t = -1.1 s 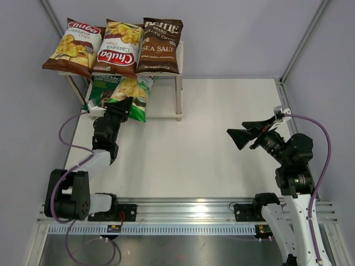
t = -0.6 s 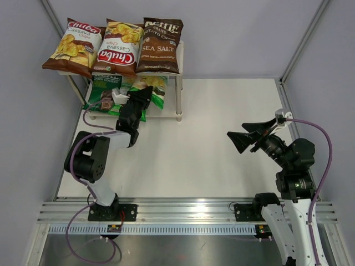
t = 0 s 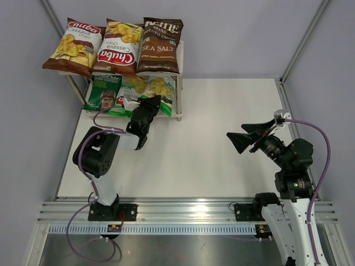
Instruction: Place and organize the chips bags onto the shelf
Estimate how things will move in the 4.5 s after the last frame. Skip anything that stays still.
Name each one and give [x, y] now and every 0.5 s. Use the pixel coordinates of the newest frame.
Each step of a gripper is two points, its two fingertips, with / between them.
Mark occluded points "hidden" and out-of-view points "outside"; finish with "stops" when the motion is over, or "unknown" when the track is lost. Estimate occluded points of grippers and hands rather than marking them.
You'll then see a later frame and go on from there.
robot's left gripper: [158, 98]/[159, 96] [162, 104]/[164, 99] [159, 115]/[165, 105] [157, 109]/[161, 104] [156, 114]/[164, 103] [142, 114]/[154, 101] [111, 121]/[130, 112] [92, 136]/[116, 133] [96, 146]/[118, 145] [92, 144]/[114, 142]
robot's right gripper: [228, 133]/[242, 125] [228, 133]/[242, 125] [228, 133]/[242, 126] [228, 134]/[242, 126] [228, 134]/[242, 126] [228, 132]/[242, 126] [235, 124]/[252, 125] [248, 124]/[269, 127] [249, 137]/[272, 136] [246, 134]/[268, 134]

